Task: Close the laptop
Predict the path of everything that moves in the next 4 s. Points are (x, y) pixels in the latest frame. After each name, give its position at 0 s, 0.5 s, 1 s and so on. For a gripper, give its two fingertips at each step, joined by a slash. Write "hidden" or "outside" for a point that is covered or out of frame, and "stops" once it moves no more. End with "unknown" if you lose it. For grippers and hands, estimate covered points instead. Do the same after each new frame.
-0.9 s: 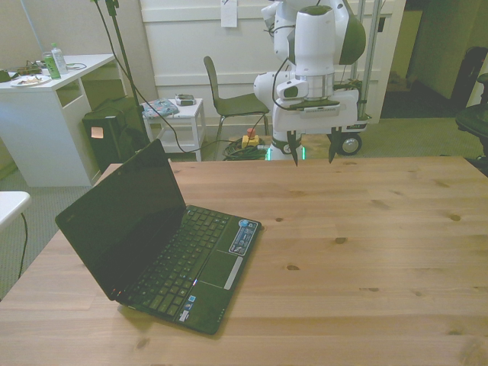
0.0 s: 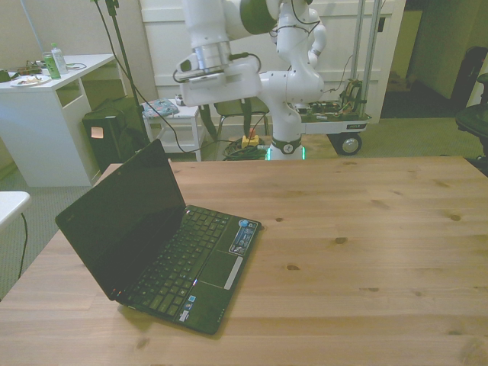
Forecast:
robot gripper: (215, 141)/(246, 137) (170, 135)/(194, 132) (137, 139)/(156, 134) (114, 143)/(132, 138) (104, 161)/(123, 154) (107, 177)/(127, 169) (113, 183)/(135, 174) (120, 190)/(143, 180) (125, 194)/(149, 185)

